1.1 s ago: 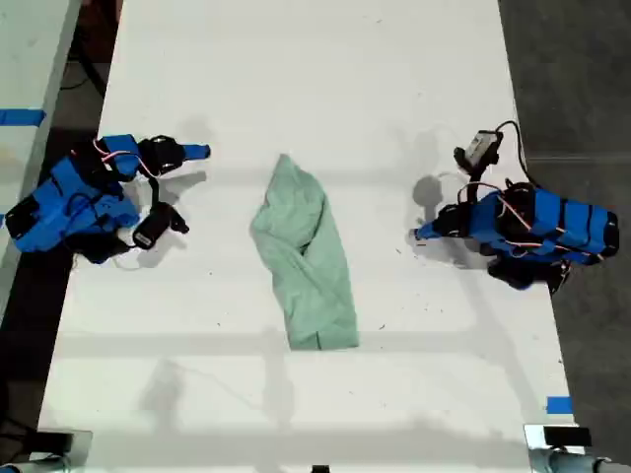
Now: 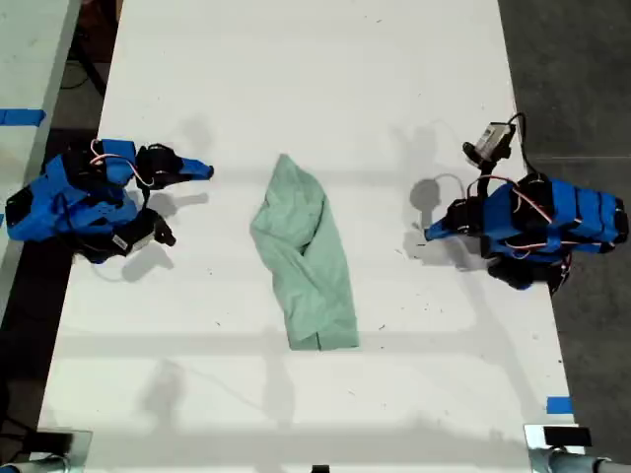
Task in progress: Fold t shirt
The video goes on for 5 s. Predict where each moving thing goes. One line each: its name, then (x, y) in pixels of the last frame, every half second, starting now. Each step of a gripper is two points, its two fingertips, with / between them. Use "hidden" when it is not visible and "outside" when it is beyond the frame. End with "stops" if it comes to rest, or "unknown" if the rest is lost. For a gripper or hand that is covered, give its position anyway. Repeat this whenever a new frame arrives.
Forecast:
green t-shirt: (307, 256) (307, 256) (307, 256) (305, 257) (303, 263) (301, 260) (299, 229) (299, 223) stops
robot's left gripper: (211, 171)/(211, 171) (263, 248)/(263, 248) (293, 317)/(302, 319) (293, 329)/(299, 331) (293, 329)/(294, 329) (273, 320)/(273, 320) (276, 211)/(279, 211) (234, 101)/(245, 97) (226, 154)/(226, 154) (214, 145)/(214, 145) (213, 144)/(218, 143)
robot's right gripper: (432, 236)/(431, 236) (388, 284)/(387, 284) (362, 312)/(341, 317) (359, 313)/(337, 319) (344, 330)/(342, 331) (327, 331)/(326, 332) (331, 209)/(327, 210) (392, 155)/(361, 153) (426, 227)/(425, 227) (423, 230)/(423, 230) (423, 230)/(416, 231)

